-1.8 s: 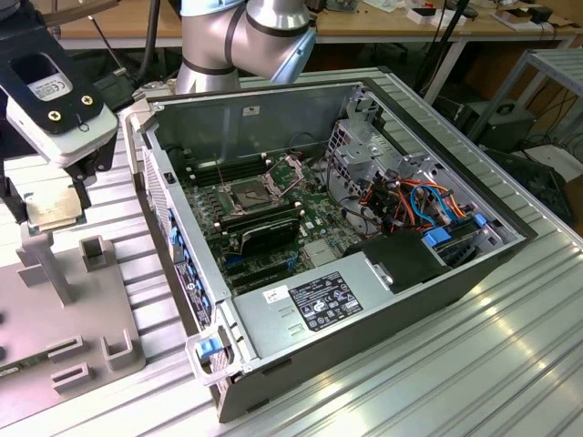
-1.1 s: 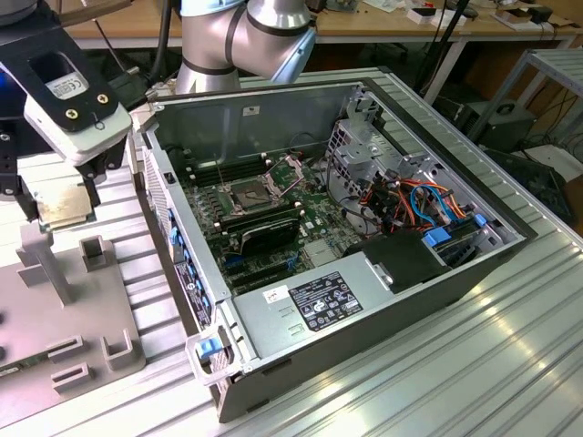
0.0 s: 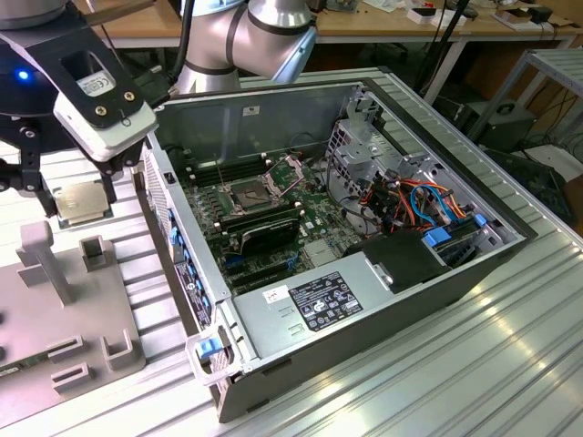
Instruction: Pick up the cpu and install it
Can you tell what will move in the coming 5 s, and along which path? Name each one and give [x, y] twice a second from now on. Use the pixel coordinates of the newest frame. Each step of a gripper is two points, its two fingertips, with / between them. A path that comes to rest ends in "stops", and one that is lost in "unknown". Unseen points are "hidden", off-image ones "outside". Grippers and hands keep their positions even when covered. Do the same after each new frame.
square silver CPU: [82, 203] [84, 202] [85, 202] [85, 202] [91, 201] [98, 199] [105, 198] [112, 196] [121, 194] [132, 192] [142, 190]
gripper: [111, 198]/[60, 210] [113, 198]/[63, 210] [114, 197]/[63, 209] [114, 197]/[63, 209] [118, 196]/[68, 208] [125, 195]/[76, 206] [132, 193]/[84, 205] [139, 192]/[92, 203] [145, 190]/[98, 202] [153, 189]/[107, 200] [159, 188]/[113, 198]

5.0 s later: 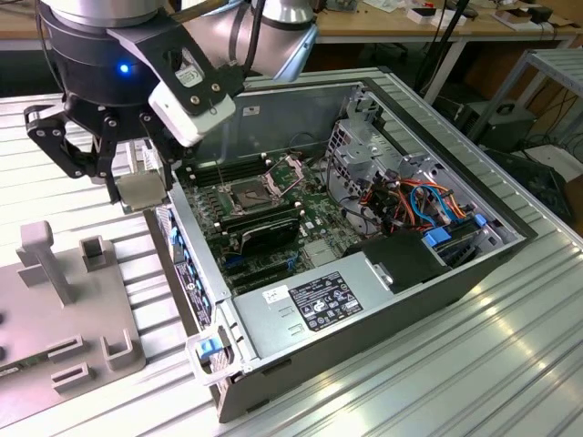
square silver CPU: [142, 190] [153, 188] [165, 185] [176, 183] [183, 181] [189, 180] [194, 179] [199, 178] [203, 177] [208, 177] [212, 176]
gripper: [159, 188]/[113, 198] [190, 181]/[147, 191] [195, 180]/[153, 190] [200, 179]/[158, 189] [205, 178]/[164, 188] [210, 177]/[170, 186] [215, 176]/[175, 185] [219, 175]/[180, 184] [224, 174]/[185, 183] [228, 173]/[189, 182] [231, 172]/[193, 181]

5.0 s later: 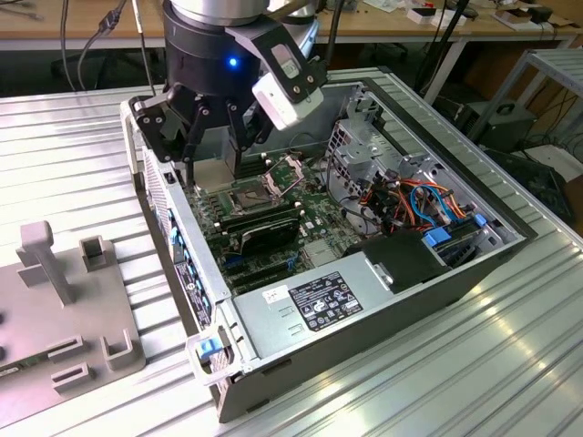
square silver CPU: [212, 176] [214, 175] [216, 175] [218, 174] [220, 174] [223, 173] [225, 173] [228, 172] [232, 171] [235, 171] [238, 170]
gripper: [231, 172]/[193, 181] [234, 172]/[196, 181] [235, 171]/[196, 181] [236, 171]/[198, 180] [239, 171]/[201, 180] [241, 170]/[203, 179] [243, 170]/[206, 179] [246, 169]/[208, 178] [249, 168]/[213, 177] [253, 168]/[216, 176] [256, 167]/[220, 175]

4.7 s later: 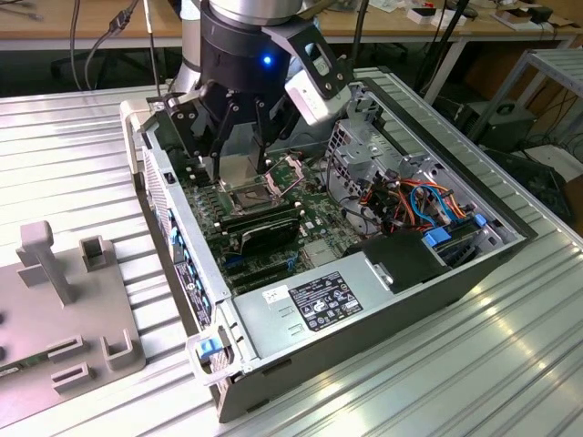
square silver CPU: [237, 170] [239, 170] [240, 170] [243, 169] [245, 168] [249, 167] [253, 166] [257, 165] [261, 164] stops
gripper: [254, 167]/[218, 176] [257, 167]/[222, 175] [258, 166]/[222, 175] [258, 166]/[222, 175] [261, 166]/[226, 174] [264, 165]/[229, 174] [268, 164]/[233, 173] [271, 164]/[237, 172] [275, 163]/[241, 171] stops

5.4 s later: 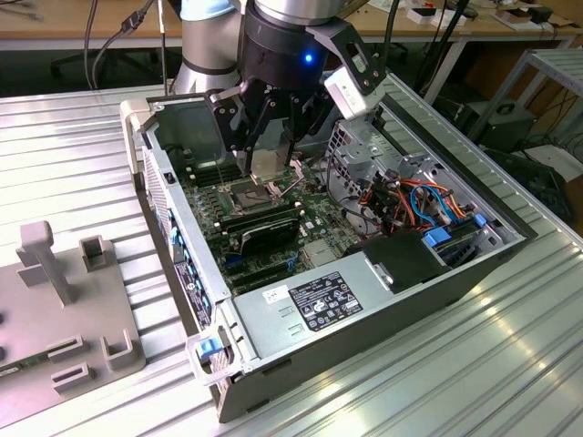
square silver CPU: [266, 164] [267, 163] [268, 163] [271, 163] [274, 163] [276, 164] stops
gripper: [280, 162]/[247, 170] [282, 161]/[248, 170] [282, 161]/[248, 170] [285, 161]/[252, 169] [289, 161]/[256, 169] [292, 161]/[260, 169] stops

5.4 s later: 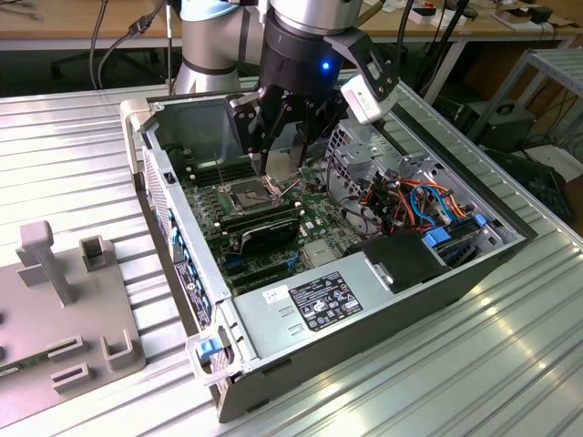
square silver CPU: [280, 166] [274, 164] [269, 163] [264, 162] [258, 158] [254, 154] stops
gripper: [294, 163]/[262, 171] [292, 164]/[260, 172] [289, 165]/[258, 172] [275, 160]/[245, 167] [272, 157]/[243, 164] [268, 151]/[238, 158] stops

